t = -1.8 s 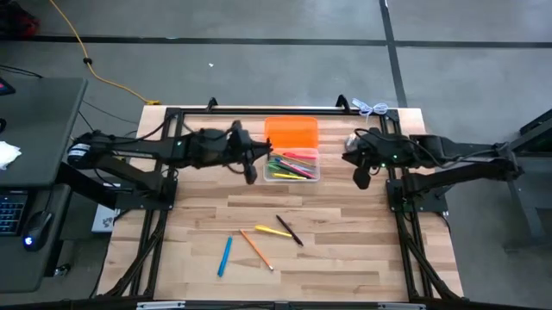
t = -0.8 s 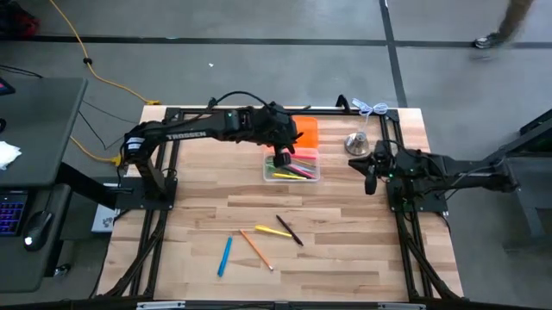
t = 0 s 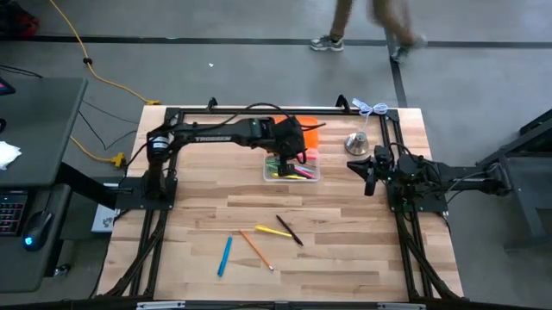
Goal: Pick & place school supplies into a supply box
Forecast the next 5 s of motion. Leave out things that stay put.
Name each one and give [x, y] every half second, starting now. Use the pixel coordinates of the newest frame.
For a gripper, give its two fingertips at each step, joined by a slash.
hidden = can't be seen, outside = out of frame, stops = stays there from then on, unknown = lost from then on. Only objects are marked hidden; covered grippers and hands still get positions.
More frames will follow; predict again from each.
robot's left gripper: [296, 154]/[297, 155] [297, 160]/[297, 162] [296, 162]/[296, 164] [292, 167]/[292, 169] [293, 167]/[292, 169] [293, 163]/[293, 169] [293, 156]/[292, 163] [281, 149]/[283, 156] [267, 163]/[270, 169] [265, 183]/[268, 190] [259, 211]/[262, 219]

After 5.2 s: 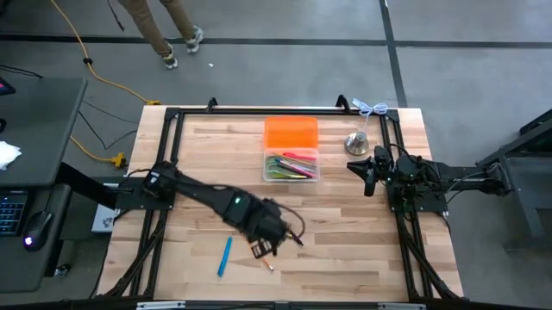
blue marker: [225, 257] [225, 257] [225, 257] [225, 257] [225, 257] [225, 257] [225, 257] [225, 257] [229, 251] [244, 240] [267, 224]
robot's left gripper: [255, 222]/[259, 229] [242, 241]/[248, 247] [223, 246]/[230, 249] [223, 248]/[230, 251] [222, 250]/[228, 253] [223, 252]/[229, 255] [226, 252]/[228, 254] [225, 252]/[227, 253] [227, 248]/[229, 248] [250, 229]/[251, 230] [268, 219]/[269, 220]

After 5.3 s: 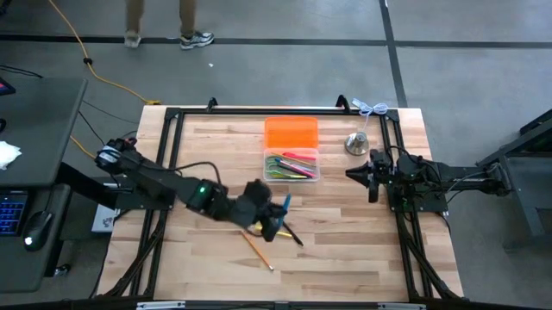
blue marker: [283, 213] [295, 207] [303, 200] [304, 194] [304, 190] [303, 188] [303, 188] [303, 188] [302, 185] [301, 183] [300, 179]
robot's left gripper: [285, 208]/[286, 210] [300, 201]/[301, 203] [307, 198]/[307, 199] [305, 194]/[305, 195] [305, 187]/[305, 188] [305, 188]/[305, 190] [304, 188]/[304, 190] [304, 188]/[304, 190] [301, 187]/[302, 191] [297, 182]/[297, 186] [283, 166]/[284, 171]
robot's right gripper: [345, 174]/[345, 173] [345, 175]/[345, 174] [346, 178]/[345, 176] [334, 182]/[330, 176] [318, 181]/[312, 172] [300, 184]/[295, 174] [298, 182]/[296, 176] [297, 179]/[297, 178] [296, 177]/[296, 176] [296, 176]/[296, 175] [295, 172]/[295, 171]

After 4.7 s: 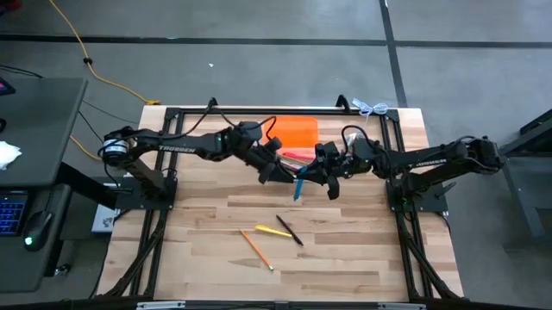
blue marker: [300, 182] [300, 174] [300, 163] [304, 146] [300, 146] [297, 153] [298, 161] stops
robot's left gripper: [293, 178]/[293, 182] [270, 159]/[273, 165] [243, 151]/[247, 158] [232, 147]/[236, 155] [230, 153]/[233, 161] [220, 159]/[222, 166] [219, 163]/[221, 170] [221, 166]/[223, 173] [221, 167]/[223, 174] [221, 169]/[223, 176] [219, 174]/[221, 181]
robot's right gripper: [296, 174]/[295, 173] [295, 168]/[295, 167] [296, 154]/[296, 153] [297, 140]/[297, 139] [290, 139]/[290, 138] [279, 146]/[279, 145] [283, 156]/[284, 154] [288, 163]/[288, 161] [287, 168]/[287, 164] [286, 166]/[287, 161] [278, 174]/[278, 169]

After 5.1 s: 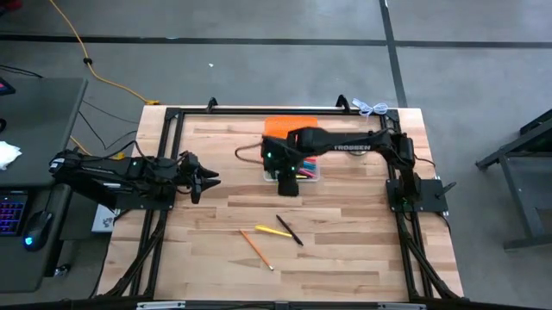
robot's right gripper: [280, 181]/[280, 175] [285, 204]/[285, 198] [286, 220]/[286, 215] [276, 217]/[277, 213] [281, 222]/[285, 218] [282, 223]/[284, 219] [279, 229]/[281, 225] [279, 225]/[282, 221] [285, 229]/[287, 225] [281, 223]/[283, 219] [282, 228]/[285, 225]

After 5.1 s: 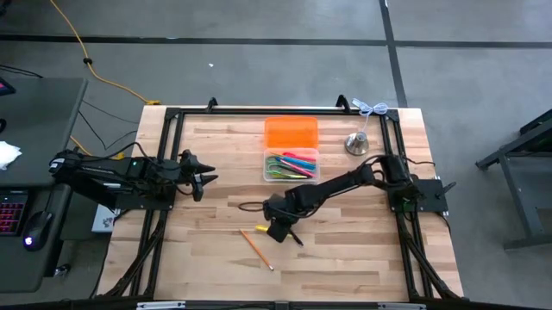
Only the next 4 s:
black pen: [290, 231] [290, 231] [292, 228] [295, 227] [302, 226] [306, 225] stops
robot's right gripper: [282, 226]/[284, 222] [283, 224]/[285, 221] [286, 222]/[286, 222] [292, 221]/[293, 221] [302, 219]/[303, 218] stops

